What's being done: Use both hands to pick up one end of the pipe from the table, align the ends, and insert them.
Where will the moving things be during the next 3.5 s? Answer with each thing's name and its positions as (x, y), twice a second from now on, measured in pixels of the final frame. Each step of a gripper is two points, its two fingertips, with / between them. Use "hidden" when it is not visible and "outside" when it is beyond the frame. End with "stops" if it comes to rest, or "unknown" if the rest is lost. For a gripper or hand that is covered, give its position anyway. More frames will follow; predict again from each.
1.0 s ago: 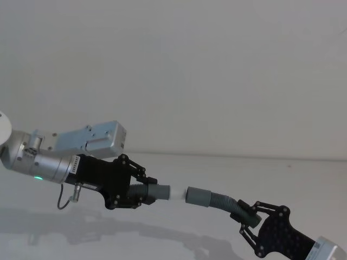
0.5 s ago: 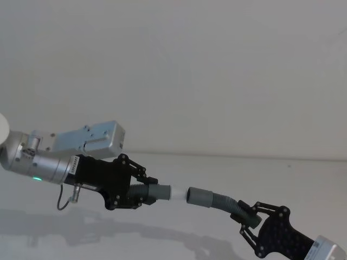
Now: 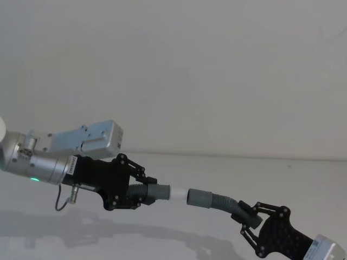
robot's left gripper: (157, 186)/(155, 200) (156, 186)/(154, 200) (157, 186)/(155, 200) (157, 186)/(155, 200) (159, 186)/(157, 200) (161, 187)/(159, 201) stops

